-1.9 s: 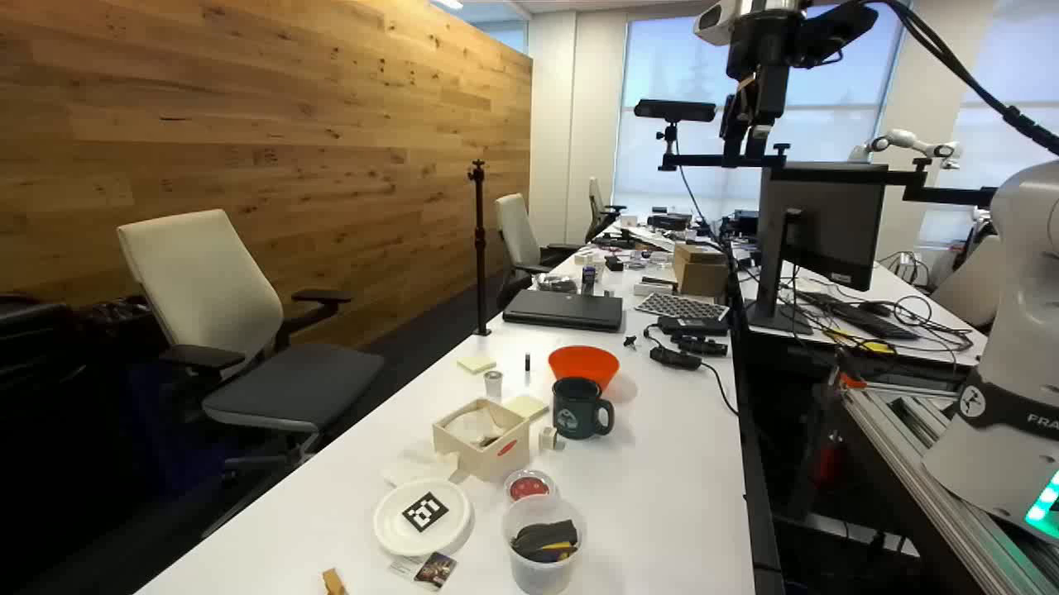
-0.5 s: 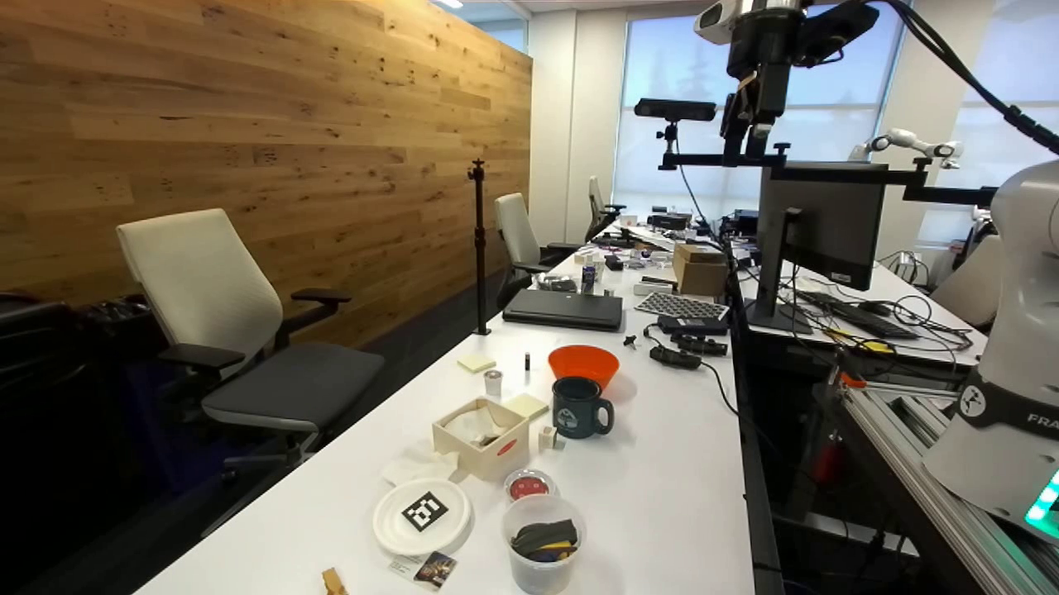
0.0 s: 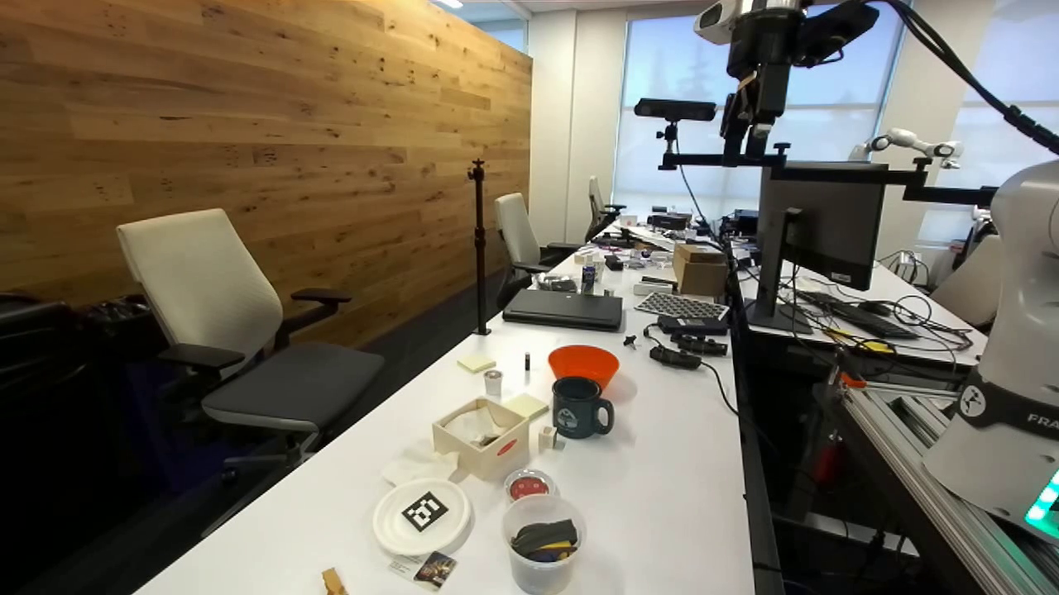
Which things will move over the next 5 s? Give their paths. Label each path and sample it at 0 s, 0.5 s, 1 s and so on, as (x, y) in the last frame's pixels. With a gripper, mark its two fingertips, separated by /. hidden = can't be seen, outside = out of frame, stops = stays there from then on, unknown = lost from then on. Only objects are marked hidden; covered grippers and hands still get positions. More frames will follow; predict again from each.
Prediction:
gripper: (728, 168)/(749, 162) (728, 168)/(749, 162) (728, 168)/(749, 162) (728, 168)/(749, 162) (728, 168)/(749, 162) (728, 168)/(749, 162) (728, 168)/(749, 162) (727, 169)/(748, 162) (660, 153)/(687, 153) (564, 161)/(600, 173) (495, 199)/(523, 216)

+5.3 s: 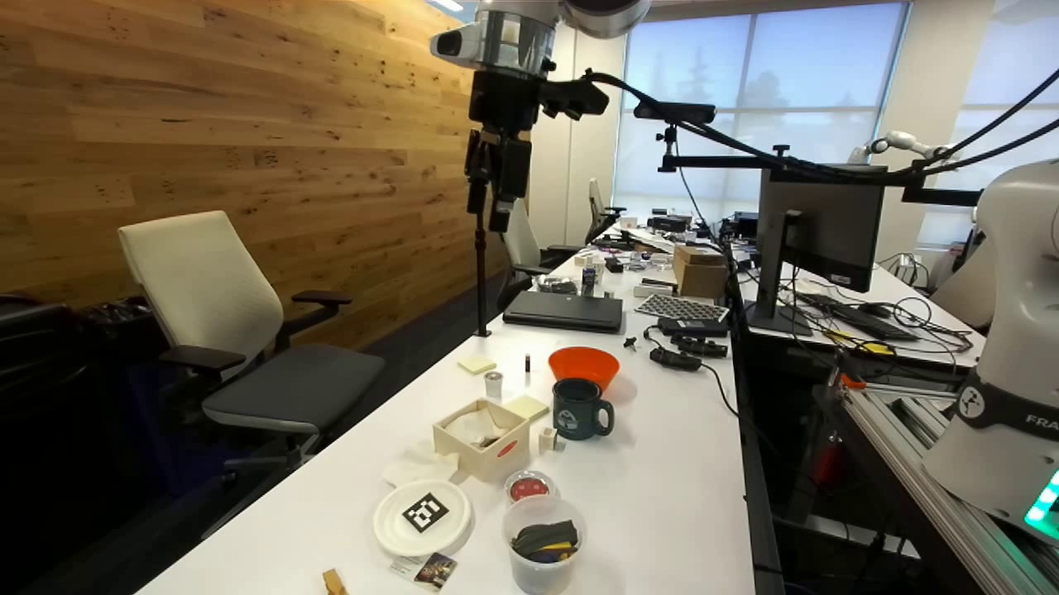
gripper: (476, 212)/(497, 229) (472, 215)/(488, 232) (440, 274)/(424, 295) (426, 320)/(394, 342) (448, 372)/(414, 399) (454, 400)/(417, 428) (455, 401)/(417, 429) (458, 419)/(422, 445) (460, 446)/(425, 474) (463, 466)/(428, 498) (455, 454)/(419, 484)

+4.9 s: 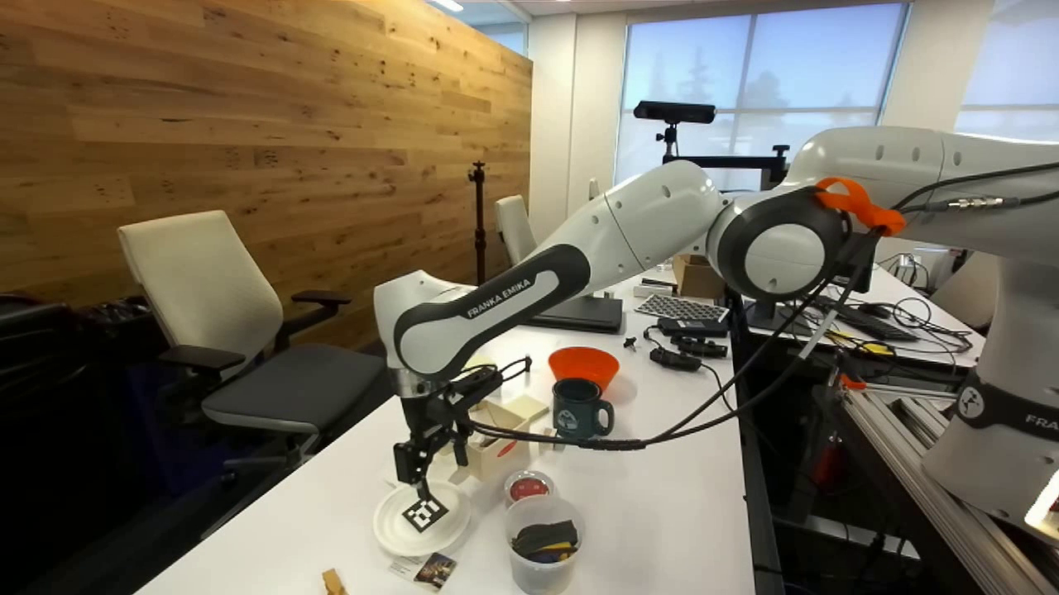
gripper: (462, 463)/(428, 495) (444, 441)/(407, 470) (450, 448)/(413, 477) (467, 462)/(434, 492) (469, 465)/(435, 495) (465, 475)/(432, 509) (461, 484)/(439, 507) (454, 494)/(449, 499) (450, 491)/(448, 493) (431, 470)/(429, 472) (437, 467)/(435, 469)

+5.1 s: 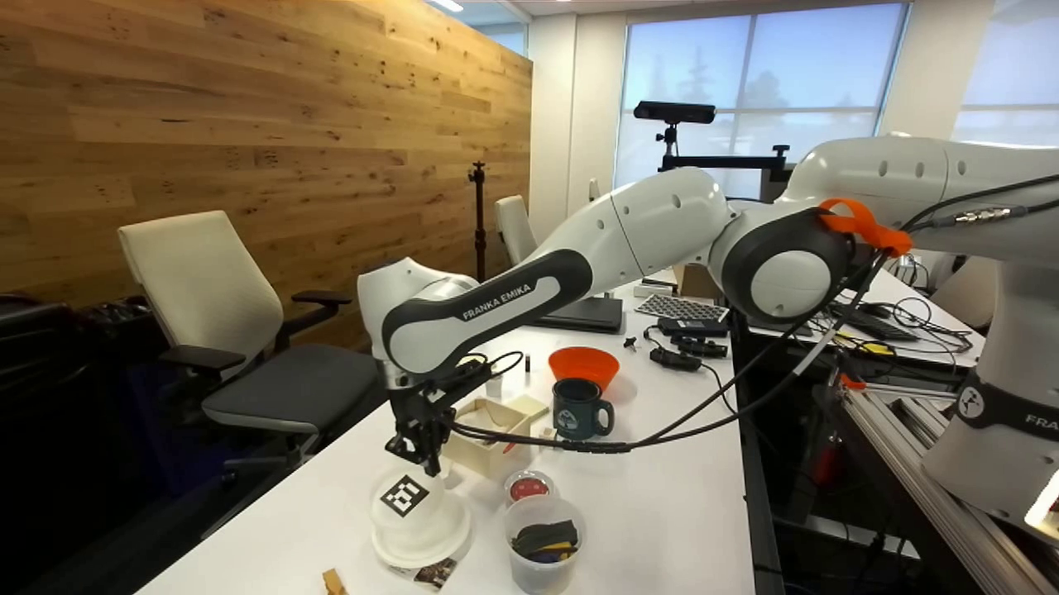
translucent lid with black marker tag: (407, 497) (410, 497) (406, 495) (412, 497) (443, 510) (472, 523) (496, 530) (508, 531) (508, 531) (501, 523) (466, 484)
white paper plate: (420, 531) (422, 531) (420, 519) (428, 516) (455, 532) (473, 545) (481, 547) stops
clear plastic tub with dark contents: (543, 544) (543, 544) (543, 544) (545, 544) (550, 546) (558, 549) (572, 554) (581, 557) stops
gripper: (435, 469)/(433, 471) (438, 475)/(435, 477) (434, 468)/(432, 469) (431, 486)/(429, 488) (455, 500)/(454, 502) (500, 511)/(498, 512) (524, 510)/(522, 512) (534, 511)/(532, 513) (534, 511)/(532, 513) (534, 511)/(532, 513) (519, 502)/(517, 504)

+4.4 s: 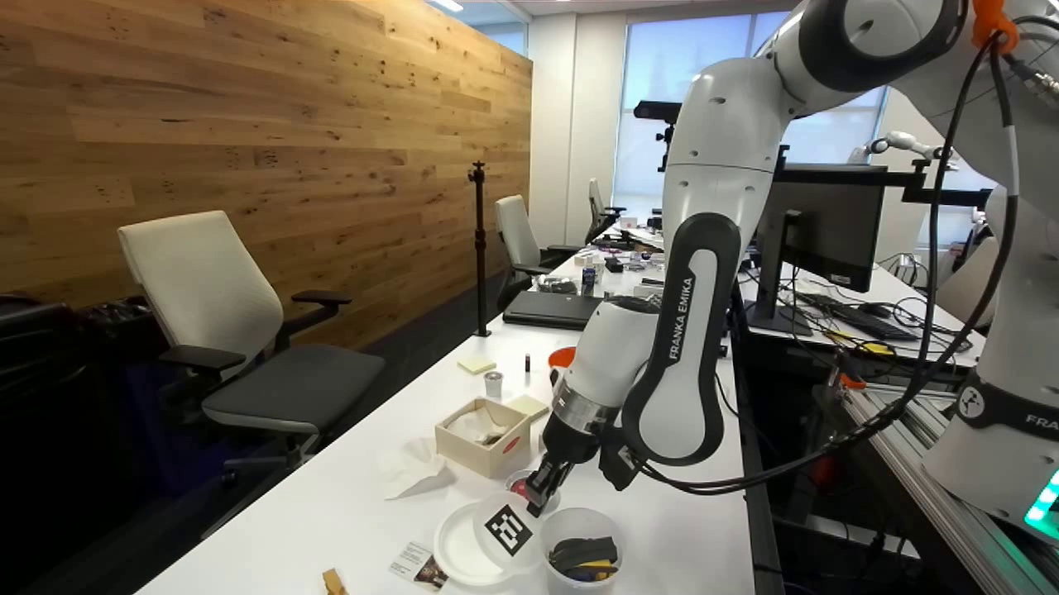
translucent lid with black marker tag: (508, 531) (473, 492) (439, 453) (506, 459) (563, 469) (577, 494) (566, 512) (562, 516) (565, 520) (586, 522) (608, 524)
gripper: (534, 511)/(532, 513) (530, 509)/(529, 511) (467, 442)/(466, 443) (527, 408)/(525, 410) (581, 447)/(580, 449) (587, 460)/(586, 462) (575, 485)/(575, 487) (570, 488)/(569, 490) (569, 488)/(569, 490) (608, 496)/(608, 498) (629, 487)/(629, 490)

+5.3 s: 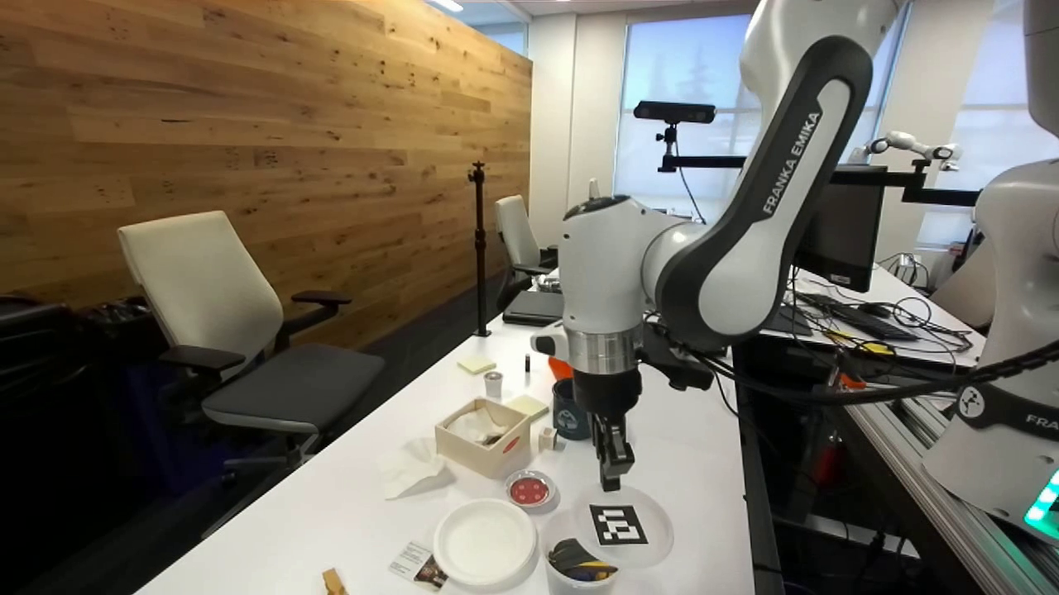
translucent lid with black marker tag: (622, 526) (575, 511) (528, 496) (498, 485) (518, 499) (537, 519) (552, 530) (572, 539) (585, 546) (587, 541) (587, 535)
gripper: (609, 484)/(610, 487) (552, 474)/(553, 477) (501, 453)/(501, 456) (496, 448)/(496, 450) (517, 456)/(517, 459) (544, 493)/(544, 496) (544, 484)/(544, 486) (578, 498)/(578, 500) (582, 507)/(582, 510) (584, 500)/(584, 503) (587, 498)/(587, 500)

